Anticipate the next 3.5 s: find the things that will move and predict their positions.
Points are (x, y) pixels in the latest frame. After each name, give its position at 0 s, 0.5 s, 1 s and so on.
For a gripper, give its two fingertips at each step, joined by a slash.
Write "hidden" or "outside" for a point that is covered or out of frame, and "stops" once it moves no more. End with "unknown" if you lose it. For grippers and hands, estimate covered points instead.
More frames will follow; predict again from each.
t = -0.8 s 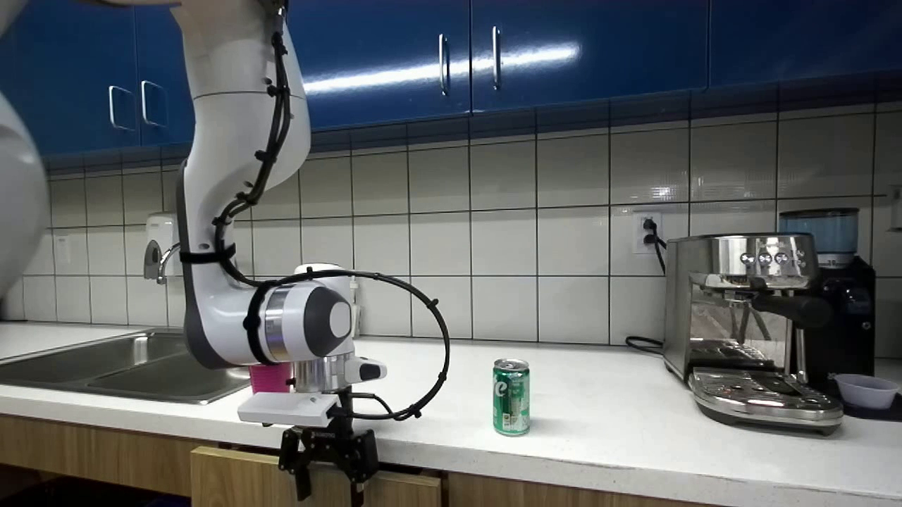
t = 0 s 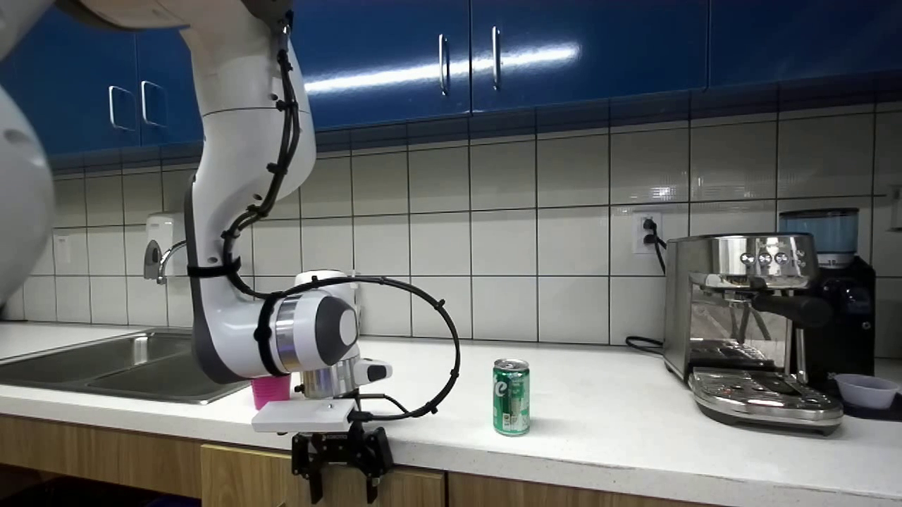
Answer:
gripper: (371, 500)/(318, 501) (377, 495)/(324, 495) (370, 496)/(314, 496) (356, 484)/(299, 483) (352, 446)/(299, 442) (341, 388)/(295, 380) (346, 351)/(303, 343) (345, 351)/(303, 343)

